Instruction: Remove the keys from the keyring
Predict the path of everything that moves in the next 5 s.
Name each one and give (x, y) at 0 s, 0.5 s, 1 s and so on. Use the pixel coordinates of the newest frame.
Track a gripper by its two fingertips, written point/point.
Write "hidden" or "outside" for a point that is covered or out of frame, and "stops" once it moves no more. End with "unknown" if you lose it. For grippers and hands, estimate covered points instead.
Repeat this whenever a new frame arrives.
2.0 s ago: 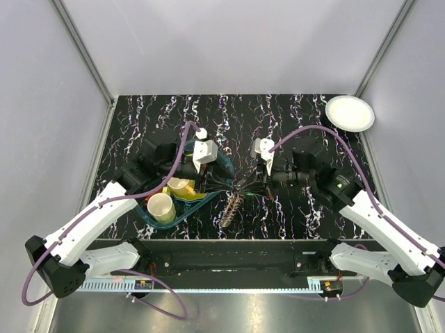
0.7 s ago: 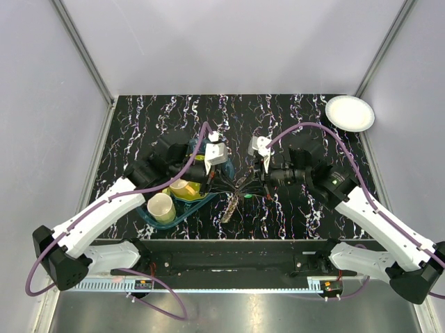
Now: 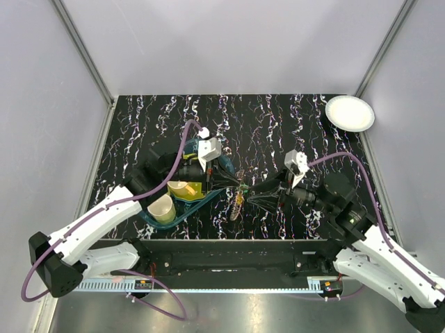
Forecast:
large metal keyring with small loops: (238, 196) (243, 191) (245, 188) (244, 188) (243, 186) (243, 187) (239, 185) (238, 186) (237, 188) stops
key with green tag: (245, 188) (249, 184) (250, 180) (249, 177) (250, 173) (251, 174) (248, 178) (248, 179) (245, 183) stops
key with yellow tag: (239, 198) (243, 195) (245, 191) (244, 192) (243, 189) (243, 189) (241, 187) (240, 188) (238, 190) stops
robot's left gripper: (240, 183)/(240, 183) (243, 178)/(243, 178) (244, 174)/(244, 174) (244, 175)/(244, 175) (243, 173)/(243, 173) (242, 172)/(242, 172) (240, 168)/(240, 168) (239, 167)/(239, 167) (239, 173)/(239, 173) stops
robot's right gripper: (248, 197)/(251, 188) (248, 193)/(252, 183) (254, 182)/(256, 177) (249, 181)/(251, 174) (248, 175)/(248, 175) (250, 176)/(250, 176) (246, 175)/(246, 175) (249, 180)/(251, 174) (248, 173)/(249, 169) (244, 176)/(245, 174) (245, 181)/(246, 179)

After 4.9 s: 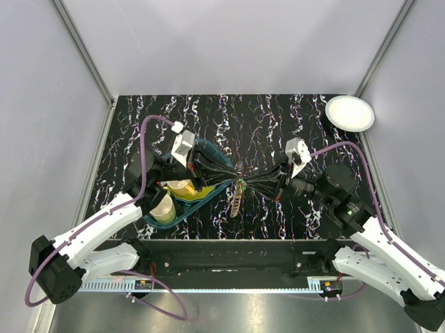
large metal keyring with small loops: (237, 190) (238, 190) (236, 188) (236, 187) (237, 188) (235, 189) (240, 194) (241, 199) (241, 203) (234, 207) (234, 211)
key with green tag: (243, 184) (244, 184) (245, 184) (244, 184) (241, 184) (241, 185) (244, 191) (246, 197) (247, 203) stops
key with yellow tag: (238, 192) (238, 192) (237, 191) (237, 191) (238, 193) (237, 193) (240, 198) (240, 203) (241, 208) (237, 209) (236, 210)
robot's left gripper: (239, 174)/(239, 174) (239, 174)/(239, 174) (239, 173)/(239, 173) (239, 172)/(239, 172) (239, 172)/(239, 172) (238, 172)/(238, 172) (238, 170)/(237, 181) (237, 178)/(235, 190) (241, 186)/(240, 194) (241, 189)/(240, 195) (241, 191)/(240, 196)
robot's right gripper: (245, 181)/(245, 180) (246, 174)/(247, 171) (240, 169)/(241, 169) (241, 174)/(241, 174) (240, 174)/(240, 173) (238, 174)/(238, 174) (246, 183)/(246, 183) (247, 192)/(247, 192) (244, 194)/(244, 194) stops

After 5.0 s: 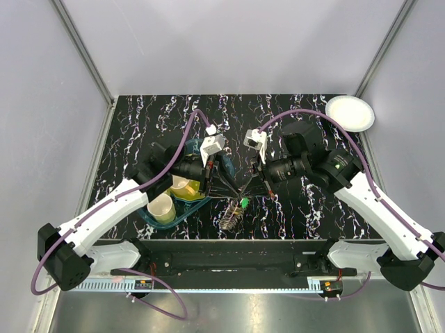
large metal keyring with small loops: (234, 211) (234, 210) (235, 208) (235, 208) (234, 207) (236, 197) (235, 188) (231, 181) (228, 179) (229, 176) (228, 176)
key with green tag: (244, 203) (244, 203) (243, 204) (243, 203) (240, 201) (241, 189) (238, 177) (234, 168) stops
key with yellow tag: (236, 210) (235, 210) (236, 210) (236, 210) (236, 207) (237, 197) (235, 188) (231, 181) (229, 183) (230, 178) (229, 177)
robot's left gripper: (241, 191)/(240, 196) (241, 192)/(240, 194) (240, 190)/(240, 193) (240, 192)/(239, 194) (238, 192)/(238, 192) (237, 179)/(237, 179) (231, 164)/(231, 164) (227, 159)/(227, 159) stops
robot's right gripper: (241, 194)/(241, 194) (241, 194)/(241, 194) (241, 195)/(241, 195) (240, 196)/(240, 196) (239, 194)/(239, 192) (246, 187)/(250, 176) (243, 171)/(247, 162) (239, 155)/(244, 148) (228, 158)/(233, 153) (233, 156)/(233, 156) (233, 157)/(233, 157)

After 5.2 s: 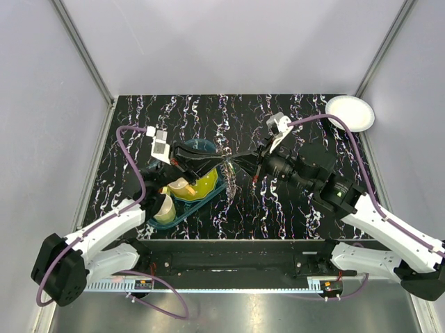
large metal keyring with small loops: (228, 176) (225, 176) (225, 178) (223, 176) (225, 178) (225, 180) (223, 180) (219, 177) (215, 174) (219, 201) (241, 197)
key with green tag: (232, 167) (231, 166) (230, 165) (229, 164) (231, 172) (231, 171) (228, 170) (224, 175) (219, 180) (226, 189) (246, 201)
key with yellow tag: (229, 177) (226, 176) (225, 176) (225, 176) (227, 179) (227, 181) (224, 182) (218, 184) (213, 186) (221, 195) (240, 205)
robot's left gripper: (225, 157)/(225, 157) (223, 155)/(223, 155) (224, 156)/(224, 156) (224, 156)/(224, 156) (225, 160)/(225, 160) (225, 161)/(225, 161) (223, 165)/(223, 165) (223, 167)/(223, 167) (221, 169)/(221, 169) (218, 169)/(217, 180) (219, 163)/(220, 177)
robot's right gripper: (231, 157)/(231, 157) (228, 157)/(228, 157) (229, 158)/(229, 158) (230, 159)/(230, 159) (235, 162)/(238, 160) (230, 173)/(235, 164) (227, 174)/(232, 164) (223, 176)/(226, 166) (218, 174)/(218, 174) (224, 179)/(224, 179) (242, 191)/(242, 191)

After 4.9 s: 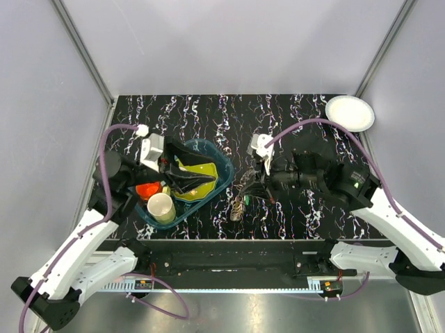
large metal keyring with small loops: (241, 196) (241, 201) (232, 215) (230, 212) (232, 214) (231, 213) (233, 215) (233, 208) (231, 210) (227, 206) (224, 197)
key with green tag: (246, 200) (248, 207) (243, 207) (241, 206) (241, 206) (241, 207) (241, 207) (240, 207) (239, 206) (234, 201) (235, 183)
key with yellow tag: (239, 204) (242, 209) (234, 212) (230, 210) (232, 212) (231, 212) (229, 212) (232, 210) (231, 210) (230, 209) (229, 196)
robot's left gripper: (215, 160)/(216, 175) (231, 181)/(231, 191) (235, 188)/(235, 193) (236, 191)/(236, 196) (236, 192)/(236, 196) (236, 195)/(236, 196) (236, 194)/(235, 197) (235, 192)/(235, 195) (234, 195)/(234, 195) (231, 185)/(231, 185) (228, 171)/(228, 171)
robot's right gripper: (241, 190)/(241, 190) (242, 199)/(242, 199) (238, 200)/(238, 200) (237, 199)/(237, 199) (236, 199)/(236, 199) (236, 199)/(236, 199) (235, 200)/(235, 200) (235, 200)/(235, 200) (234, 199)/(234, 199) (235, 190)/(241, 178) (243, 177)/(249, 166)

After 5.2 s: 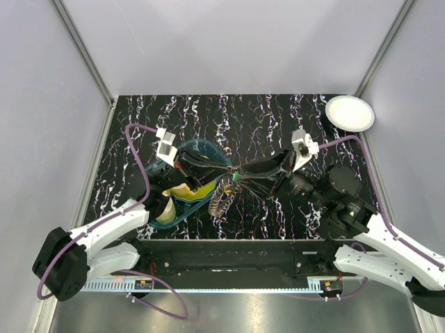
large metal keyring with small loops: (223, 194) (222, 189) (224, 183) (225, 182) (223, 192) (225, 189) (228, 183) (218, 176) (210, 170) (212, 167) (213, 162)
key with green tag: (236, 177) (230, 179) (230, 179) (229, 178) (229, 179) (229, 177) (229, 174) (269, 173) (303, 171) hidden (286, 168)
key with yellow tag: (228, 191) (224, 190) (225, 188) (226, 189) (225, 188) (226, 188) (228, 189) (216, 177) (208, 167) (212, 164) (215, 160)
robot's left gripper: (229, 168)/(229, 168) (224, 168)/(224, 168) (223, 168)/(223, 168) (223, 168)/(223, 168) (222, 167)/(222, 167) (220, 165)/(220, 165) (219, 163)/(219, 163) (214, 152)/(214, 152) (204, 152)/(204, 152) (202, 153)/(202, 153) (210, 143)/(210, 143)
robot's right gripper: (237, 177)/(242, 166) (233, 170)/(238, 162) (230, 168)/(232, 165) (229, 169)/(229, 169) (229, 169)/(229, 169) (224, 171)/(224, 171) (224, 172)/(224, 172) (275, 169)/(275, 169) (307, 159)/(307, 159) (303, 148)/(303, 148) (289, 161)/(289, 161)

